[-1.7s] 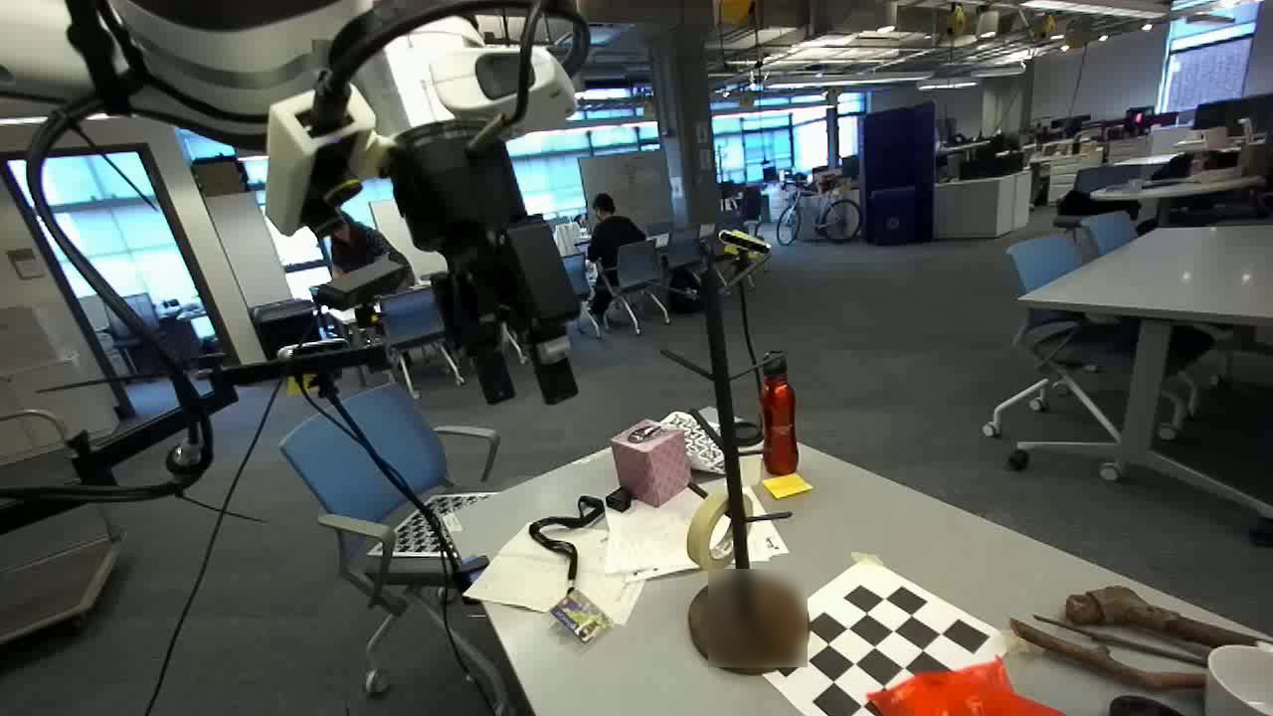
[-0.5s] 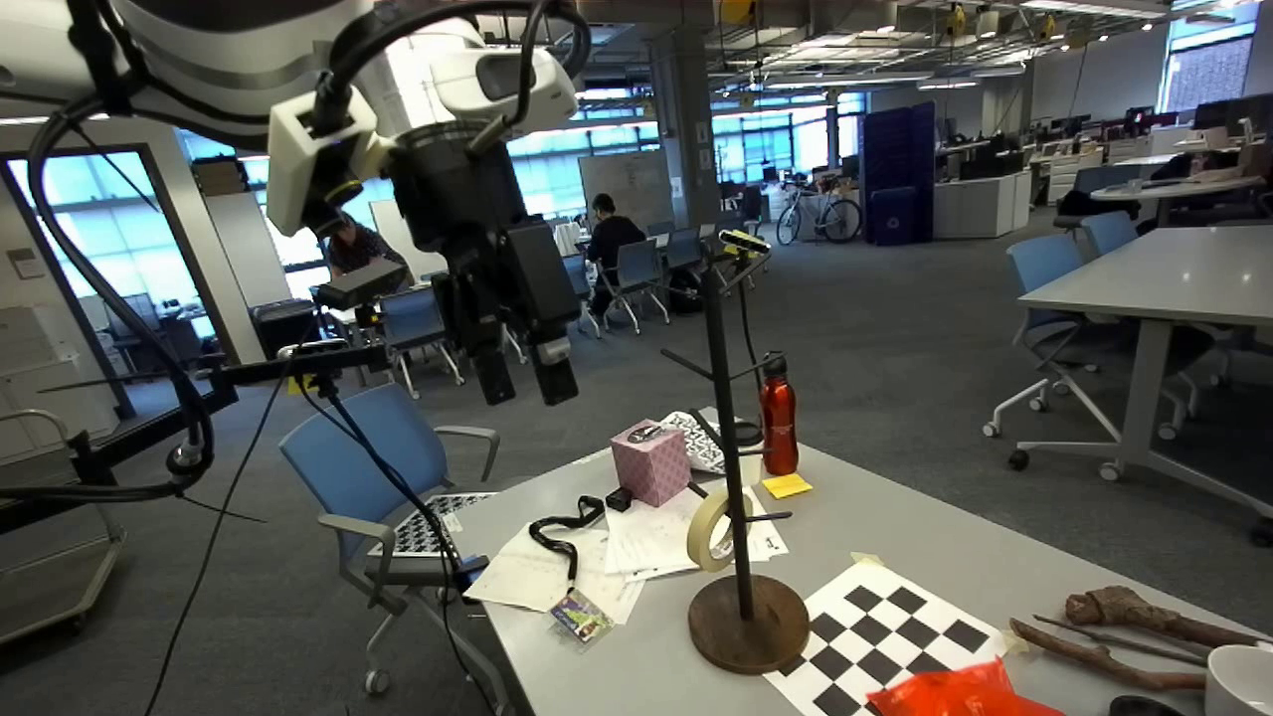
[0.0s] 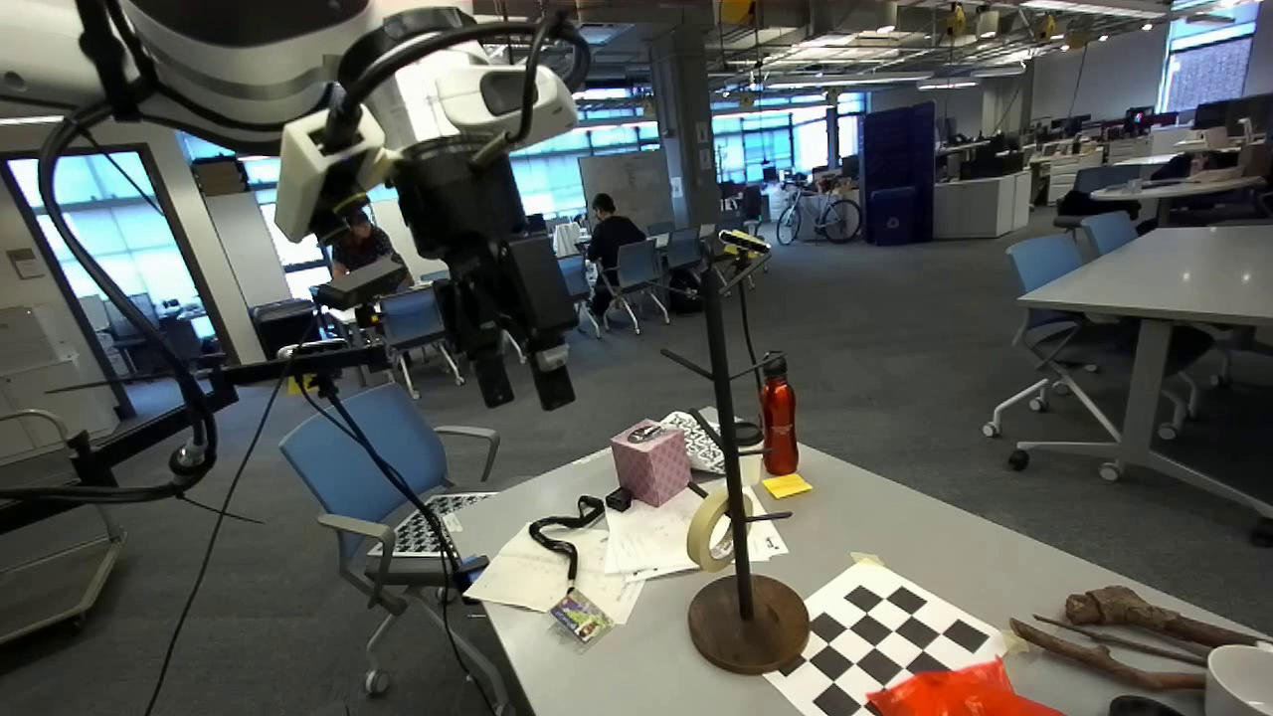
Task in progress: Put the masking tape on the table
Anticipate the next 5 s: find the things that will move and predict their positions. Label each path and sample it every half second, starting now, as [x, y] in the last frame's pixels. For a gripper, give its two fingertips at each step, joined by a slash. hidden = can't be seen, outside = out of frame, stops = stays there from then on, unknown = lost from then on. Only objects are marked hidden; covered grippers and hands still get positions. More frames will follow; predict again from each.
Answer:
gripper: [561, 402]/[507, 403] [517, 420]/[475, 408] [511, 437]/[482, 420] [523, 462]/[497, 441] [536, 469]/[508, 450] [587, 502]/[550, 481] [599, 512]/[561, 490] [607, 524]/[568, 501] [635, 546]/[593, 524] [669, 558]/[624, 536] [667, 562]/[623, 539]

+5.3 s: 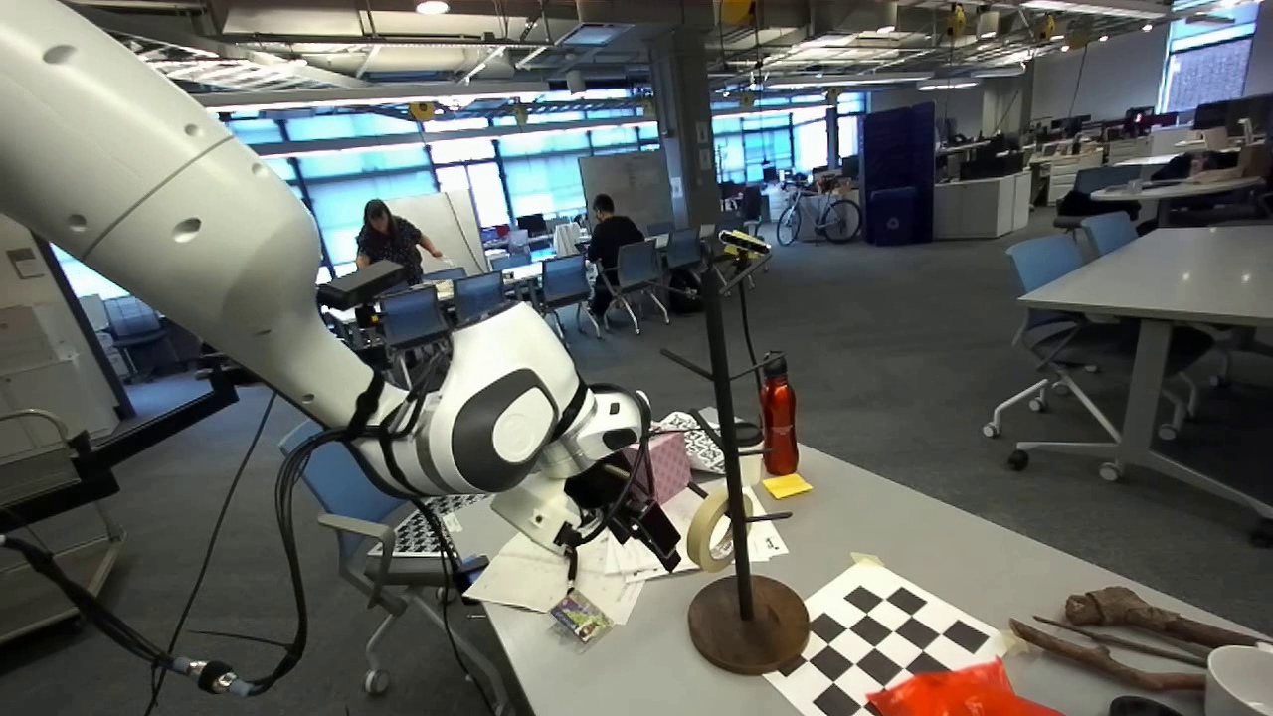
roll of masking tape: [718, 529] [718, 529] [718, 529] [720, 529] [725, 527] [726, 525] [723, 508] [703, 483] [686, 474] [671, 470] [648, 472]
gripper: [671, 562]/[627, 538] [690, 565]/[646, 539] [712, 562]/[668, 534] [722, 560]/[678, 533] [712, 559]/[694, 547] [709, 557]/[695, 548] [706, 536]/[693, 528] [691, 508]/[678, 500] [676, 498]/[663, 490] [658, 496]/[645, 487] [634, 495]/[621, 487]

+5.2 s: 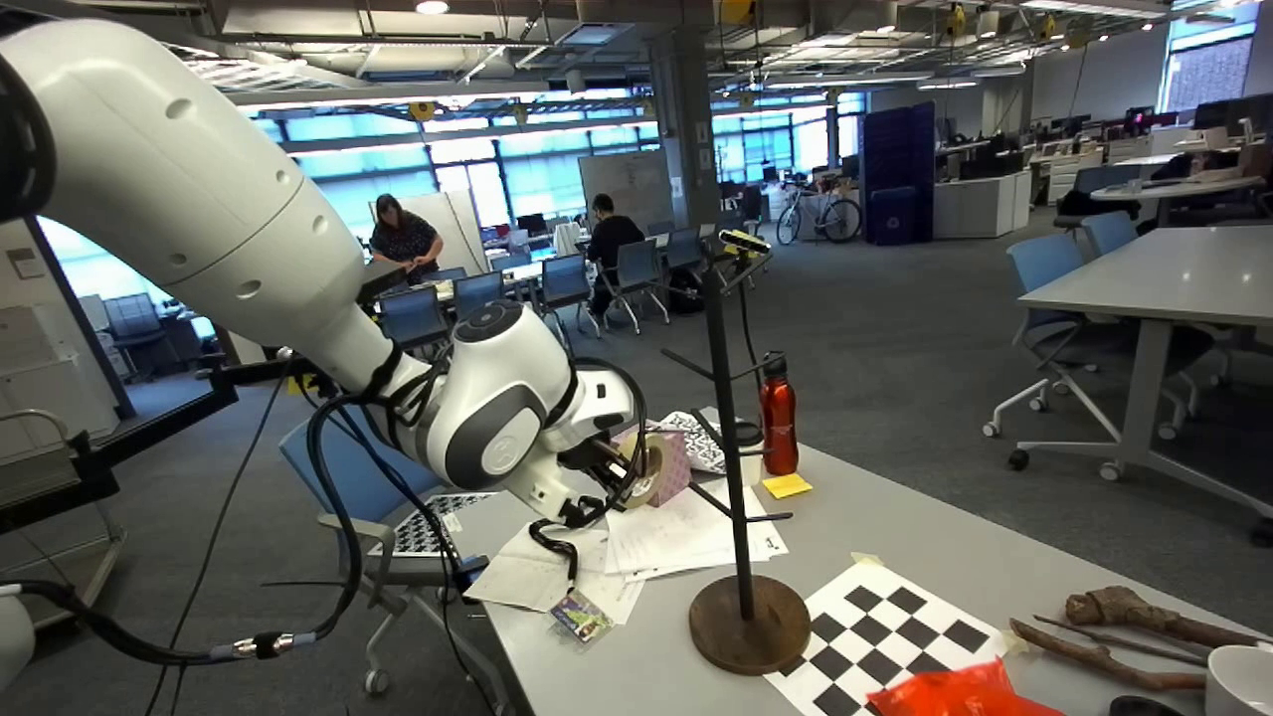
roll of masking tape: [639, 473] [629, 501] [620, 536] [615, 584] [623, 599] [621, 606] [621, 615] [621, 625] [621, 634] [620, 627] [624, 623]
gripper: [625, 495]/[611, 488] [614, 519]/[601, 511] [602, 561]/[588, 552] [596, 607]/[582, 597] [608, 625]/[594, 614] [604, 631]/[591, 619] [603, 648]/[590, 635] [613, 676]/[580, 638] [625, 676]/[588, 632] [656, 668]/[621, 627] [668, 657]/[635, 616]

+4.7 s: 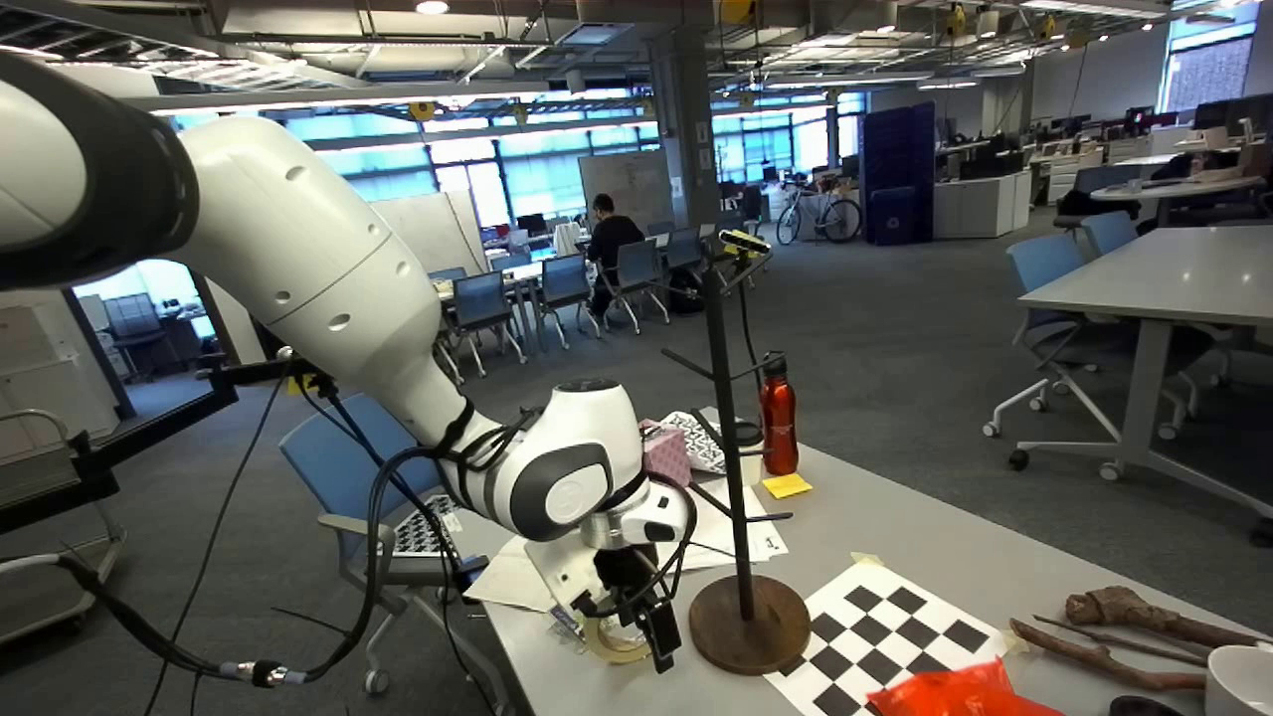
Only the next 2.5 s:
gripper: [663, 666]/[628, 625] [667, 646]/[636, 605] [638, 600]/[613, 558] [639, 590]/[615, 546] [639, 556]/[611, 516] [627, 509]/[594, 475]

